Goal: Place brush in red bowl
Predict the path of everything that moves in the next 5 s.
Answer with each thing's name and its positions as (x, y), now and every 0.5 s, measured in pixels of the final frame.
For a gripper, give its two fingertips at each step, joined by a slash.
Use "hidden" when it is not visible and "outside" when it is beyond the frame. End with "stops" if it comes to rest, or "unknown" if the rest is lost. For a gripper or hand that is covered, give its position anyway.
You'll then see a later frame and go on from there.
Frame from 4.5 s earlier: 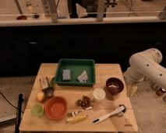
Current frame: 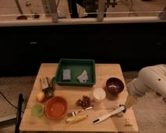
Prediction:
robot's right gripper: (127, 107)/(128, 88) (127, 109)/(129, 90) (126, 111)/(129, 92) (125, 116)/(125, 95) (122, 120)/(119, 99) (118, 122)/(114, 101) (116, 124)/(112, 104) (114, 126)/(109, 106) (115, 126)/(107, 107) (118, 129)/(109, 110) (117, 125)/(111, 112)

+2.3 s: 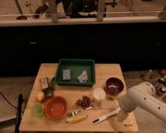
white dish brush: (111, 114) (111, 114) (111, 114) (111, 115) (111, 115) (111, 115) (111, 116) (109, 115) (105, 115) (101, 114) (97, 114)
robot's right gripper: (120, 121)/(116, 101) (117, 123)/(113, 103) (115, 125)/(110, 106) (114, 127)/(107, 107) (117, 128)/(108, 109) (117, 127)/(109, 110) (116, 125)/(111, 113) (115, 123)/(111, 114) (114, 117)/(113, 115) (113, 114)/(112, 112) (110, 112)/(110, 109)

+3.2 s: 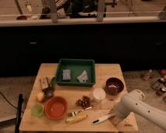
white dish brush: (111, 116) (107, 115) (103, 115) (99, 114) (95, 113) (91, 113) (87, 112) (83, 112) (79, 111) (75, 111) (71, 110)
robot's right gripper: (116, 125)/(110, 112) (115, 119)/(113, 115) (114, 116)/(113, 114) (113, 114)/(112, 112) (110, 111)/(109, 109) (104, 110)/(103, 108) (100, 108)/(99, 106) (93, 108)/(92, 106) (88, 108)/(87, 106) (82, 109)/(80, 107) (78, 108)/(76, 106)

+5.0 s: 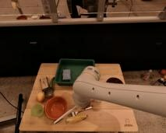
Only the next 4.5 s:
white dish brush: (71, 110) (69, 110) (66, 110) (63, 109) (61, 109) (58, 109) (55, 109) (53, 108) (50, 108) (47, 108)
robot's right gripper: (78, 108)/(76, 106) (74, 107)/(72, 105) (69, 107)/(67, 106) (66, 107)/(64, 105) (60, 106)/(59, 105) (55, 106)/(54, 105) (52, 107)/(51, 106) (51, 108)/(50, 107) (49, 109)/(48, 108) (49, 110)/(48, 108)

